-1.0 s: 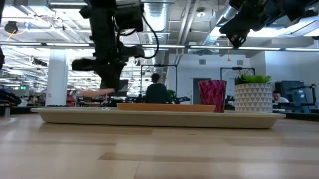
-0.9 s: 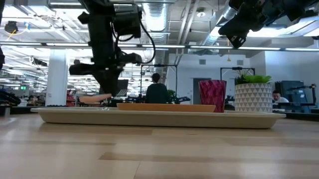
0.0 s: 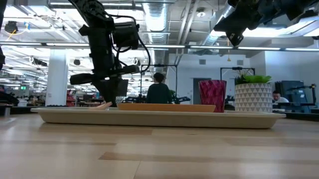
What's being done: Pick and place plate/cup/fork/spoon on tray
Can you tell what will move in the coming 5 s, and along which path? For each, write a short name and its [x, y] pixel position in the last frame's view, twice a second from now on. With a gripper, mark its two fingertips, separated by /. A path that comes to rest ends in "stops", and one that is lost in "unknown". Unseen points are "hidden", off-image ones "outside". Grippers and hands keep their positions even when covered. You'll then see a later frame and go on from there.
robot's left gripper: [112, 105]/[112, 105] [114, 112]/[115, 112] [113, 113]/[113, 113] [110, 116]/[113, 115] [112, 111]/[118, 111] [106, 108]/[112, 107] [120, 85]/[121, 85] [120, 88]/[120, 88] [111, 102]/[111, 102] [114, 102]/[114, 102] [115, 108]/[115, 108]
robot's right gripper: [217, 30]/[217, 30] [214, 28]/[214, 28] [214, 27]/[214, 28] [214, 27]/[214, 28] [214, 27]/[214, 28] [214, 27]/[214, 28] [214, 30]/[214, 30] [216, 46]/[216, 46] stops

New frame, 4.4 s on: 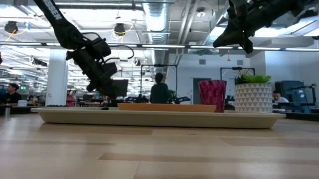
beige tray: [158, 117] [161, 118] [165, 118] [167, 119] stops
orange plate: [167, 108] [169, 109] [172, 109] stops
robot's left gripper: [115, 99]/[115, 99] [114, 108]/[114, 108] [115, 106]/[115, 106] [116, 80]/[116, 80] [105, 74]/[105, 74] [111, 52]/[111, 52] [102, 44]/[102, 44] [89, 51]/[89, 51] [76, 38]/[76, 38] [88, 54]/[88, 54] [88, 54]/[88, 54]
robot's right gripper: [215, 45]/[215, 45] [215, 45]/[215, 45] [215, 45]/[215, 45] [213, 36]/[213, 36] [210, 37]/[210, 37] [220, 39]/[220, 39] [240, 51]/[240, 51] [252, 48]/[251, 48] [252, 48]/[252, 48] [245, 62]/[244, 62] [245, 62]/[244, 62]

